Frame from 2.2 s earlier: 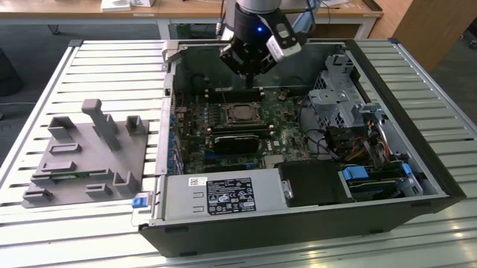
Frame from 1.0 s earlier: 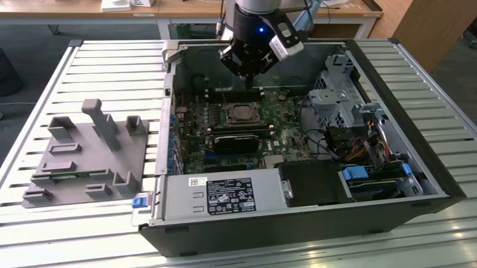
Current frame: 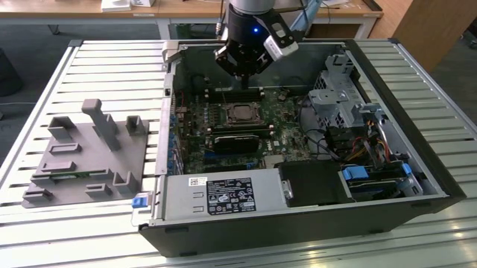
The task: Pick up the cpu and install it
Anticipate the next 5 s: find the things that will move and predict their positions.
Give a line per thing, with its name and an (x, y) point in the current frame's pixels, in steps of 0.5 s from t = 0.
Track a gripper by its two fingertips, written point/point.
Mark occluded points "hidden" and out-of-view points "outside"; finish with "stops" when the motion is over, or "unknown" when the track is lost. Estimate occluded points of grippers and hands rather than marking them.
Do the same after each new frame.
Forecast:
gripper: (243, 92)/(242, 92) (238, 92)/(238, 92) (235, 93)/(234, 93) (233, 94)/(233, 94) (229, 96)/(229, 96) (225, 97)/(225, 97) (222, 97)/(222, 97) (219, 96)/(219, 96) (217, 94)/(217, 94) stops

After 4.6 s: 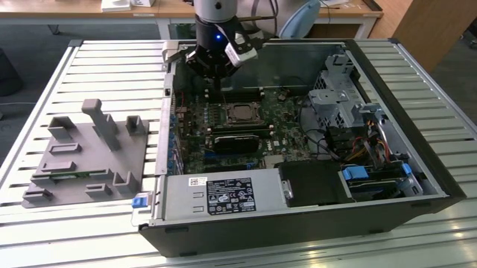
metal CPU socket lever: (224, 97) (227, 97) (231, 98) (234, 98) stops
gripper: (217, 93)/(216, 93) (217, 93)/(217, 93) (221, 93)/(220, 93) (226, 92)/(226, 92) (229, 92)/(229, 92) (229, 91)/(229, 91) (231, 91)/(231, 91) (232, 93)/(231, 93) (234, 95)/(234, 95) (238, 96)/(238, 96) (239, 98)/(239, 98)

